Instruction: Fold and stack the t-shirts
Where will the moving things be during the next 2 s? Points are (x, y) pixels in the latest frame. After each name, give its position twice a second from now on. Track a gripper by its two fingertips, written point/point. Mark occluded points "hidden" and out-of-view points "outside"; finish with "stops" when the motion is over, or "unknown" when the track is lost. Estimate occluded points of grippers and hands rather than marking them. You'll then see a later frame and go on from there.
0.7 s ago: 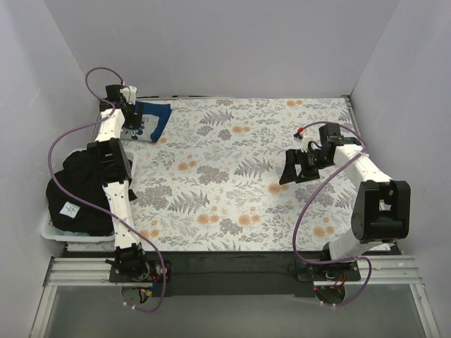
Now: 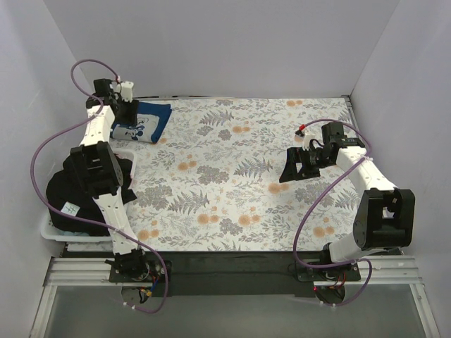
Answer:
robot's left gripper: (125, 122)/(137, 124) (137, 145)/(145, 146) (149, 138)/(157, 139) (151, 135)/(167, 135) (147, 119)/(167, 121)
robot's right gripper: (280, 180)/(295, 178) (280, 180)/(295, 179) (279, 182)/(294, 181) (281, 174)/(296, 171) (295, 167)/(314, 158)

